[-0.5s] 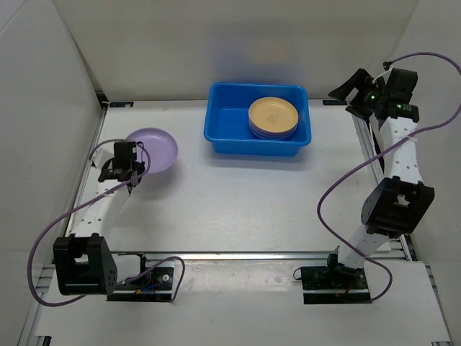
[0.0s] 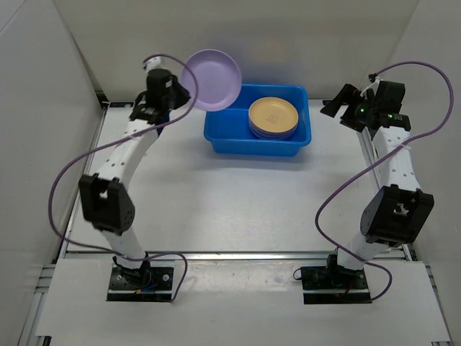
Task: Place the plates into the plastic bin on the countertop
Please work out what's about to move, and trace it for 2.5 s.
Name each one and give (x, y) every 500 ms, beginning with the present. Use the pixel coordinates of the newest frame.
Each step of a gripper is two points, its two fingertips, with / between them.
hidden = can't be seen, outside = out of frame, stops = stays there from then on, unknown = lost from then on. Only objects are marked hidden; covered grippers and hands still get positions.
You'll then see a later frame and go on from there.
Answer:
purple plate: (211, 80) (264, 100) (269, 105) (272, 111) stops
robot's left gripper: (185, 93)/(187, 92) (240, 106)/(241, 105) (243, 111)/(255, 104) (230, 103)/(249, 97) (136, 158)/(158, 145) (120, 173)/(142, 159)
robot's right gripper: (322, 110)/(340, 120) (333, 117)/(350, 132) (332, 120)/(349, 136) (334, 120)/(351, 136) (335, 133)/(351, 150) (335, 140)/(351, 157)

